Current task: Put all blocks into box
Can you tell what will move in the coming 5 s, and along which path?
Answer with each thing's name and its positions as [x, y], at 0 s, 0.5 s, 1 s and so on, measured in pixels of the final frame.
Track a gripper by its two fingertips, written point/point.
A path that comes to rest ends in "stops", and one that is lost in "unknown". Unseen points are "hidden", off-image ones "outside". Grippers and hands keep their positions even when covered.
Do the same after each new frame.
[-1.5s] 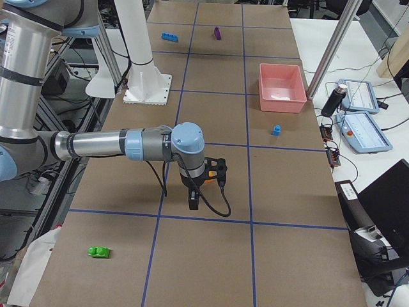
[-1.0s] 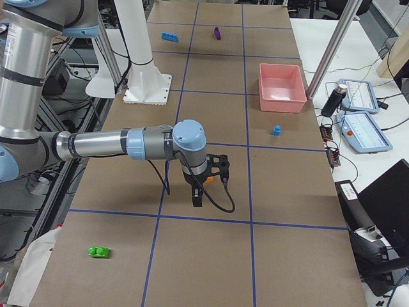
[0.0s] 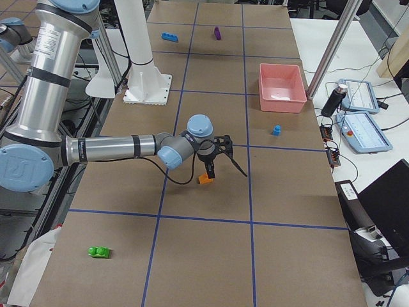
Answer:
orange block: [206, 178] [206, 178] [206, 178] [206, 178] [208, 174] [218, 156] [237, 127] [257, 99] [275, 76] [275, 89] [275, 99]
robot's right gripper: [209, 158]/[212, 176] [206, 163]/[209, 179] [205, 168]/[207, 183] [204, 171]/[206, 183] [205, 174]/[206, 180] [219, 152]/[219, 158] [243, 106]/[243, 112] [264, 76]/[263, 81] [276, 77]/[275, 81] [277, 89]/[277, 93] [277, 85]/[277, 94]

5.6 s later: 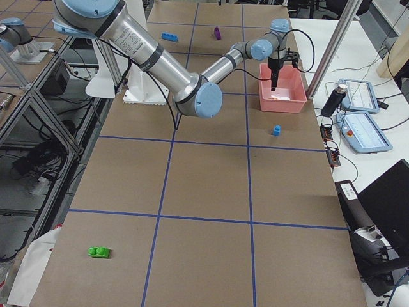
purple block: [217, 33] [217, 33] [217, 33] [218, 33] [219, 33] [227, 35] [244, 42] [261, 49] [272, 64] hidden hidden
robot's left gripper: [227, 1]/[220, 4] [223, 16]/[214, 19] [221, 26]/[211, 28] [221, 31]/[212, 33] [219, 33]/[215, 34] [222, 31]/[220, 32] [237, 34]/[238, 35] [257, 48]/[259, 50] [270, 65]/[272, 68] [267, 67]/[268, 73] [259, 53]/[258, 61]
robot's right gripper: [274, 79]/[273, 90] [259, 91]/[260, 102] [245, 105]/[248, 118] [241, 107]/[245, 120] [241, 107]/[244, 120] [242, 107]/[245, 121] [243, 111]/[246, 125] [247, 118]/[251, 131] [248, 120]/[251, 133] [257, 121]/[260, 134] [272, 121]/[274, 134]

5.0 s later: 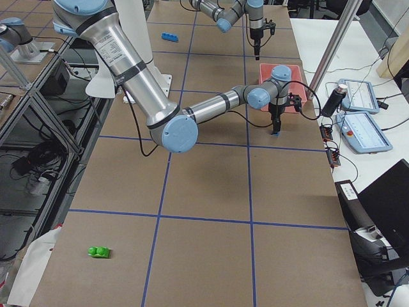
small blue block: [276, 130] [276, 130] [277, 130] [282, 124] [291, 108] [297, 90] hidden hidden hidden hidden hidden
robot's left gripper: [258, 53]/[257, 60] [256, 52]/[255, 59] [255, 52]/[254, 59] [255, 52]/[254, 59] [251, 49]/[249, 56] [250, 48]/[248, 55] [246, 45]/[245, 52] [234, 41]/[232, 47] [219, 39]/[215, 45] [202, 37]/[196, 44] [189, 36]/[182, 43]
robot's right gripper: [273, 121]/[275, 133] [275, 121]/[276, 133] [273, 126]/[273, 136] [279, 125]/[279, 130] [292, 99]/[291, 104] [296, 84]/[295, 88] [292, 87]/[291, 93] [284, 79]/[283, 89] [272, 85]/[272, 96] [260, 90]/[260, 103] [256, 94]/[257, 107]

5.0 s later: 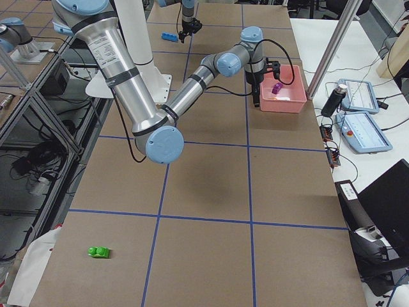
long blue block: [169, 37] [169, 37] [169, 37] [169, 37] [169, 37] [169, 37] [169, 37] [171, 37] [183, 38] [210, 42] [239, 49]
robot's left gripper: [189, 36]/[182, 42] [186, 32]/[178, 38] [178, 35]/[171, 40] [174, 36]/[168, 41] [174, 34]/[168, 39] [172, 36]/[168, 39] [172, 36]/[168, 39] [171, 36]/[169, 38] [185, 40]/[183, 42] [210, 42]/[210, 43] [239, 50]/[240, 52]
robot's right gripper: [256, 94]/[257, 107] [256, 95]/[257, 108] [256, 95]/[257, 108] [256, 95]/[257, 108] [257, 94]/[258, 107] [257, 94]/[258, 107] [257, 94]/[258, 107] [257, 94]/[258, 107] [256, 101]/[258, 114] [251, 120]/[255, 134] [242, 140]/[248, 156]

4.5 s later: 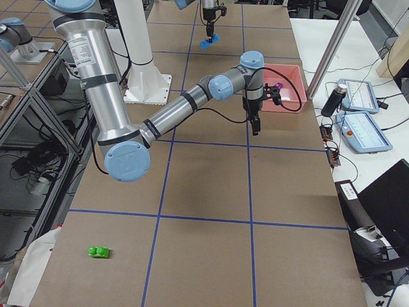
long blue block: [210, 42] [239, 49] [266, 58] [270, 71] [271, 79] stops
robot's left gripper: [210, 42]/[209, 43] [239, 50]/[239, 52] [272, 54]/[274, 57] [277, 57]/[279, 60] [266, 54]/[268, 61] [247, 45]/[246, 50] [236, 37]/[232, 43] [233, 35]/[230, 40] stops
robot's right gripper: [251, 120]/[255, 134] [242, 140]/[248, 155] [231, 155]/[236, 171] [219, 164]/[224, 182] [209, 172]/[213, 190] [177, 194]/[178, 214] [133, 227]/[130, 249] [110, 240]/[104, 264] [110, 237]/[105, 260] [104, 236]/[101, 259] [101, 239]/[99, 263]

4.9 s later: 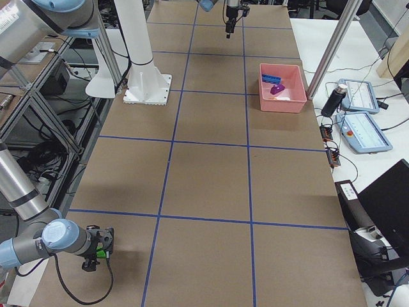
green block: [99, 253] [99, 253] [99, 253] [100, 255] [110, 251] [136, 237] [183, 211] [230, 185] [253, 148] [258, 124] [261, 101]
robot's left gripper: [231, 34]/[228, 39] [231, 33]/[227, 38] [231, 33]/[227, 38] [231, 34]/[227, 39] [229, 34]/[226, 39] [225, 30]/[222, 35] [228, 20]/[223, 26] [232, 10]/[227, 15] outside/[228, 3] outside outside
robot's right gripper: [100, 239]/[98, 263] [104, 242]/[103, 262] [103, 245]/[102, 261] [102, 250]/[102, 260] [109, 250]/[109, 258] [138, 233]/[138, 242] [197, 206]/[197, 214] [242, 174]/[243, 181] [260, 137]/[261, 144] [262, 109]/[262, 114] [267, 84]/[266, 88]

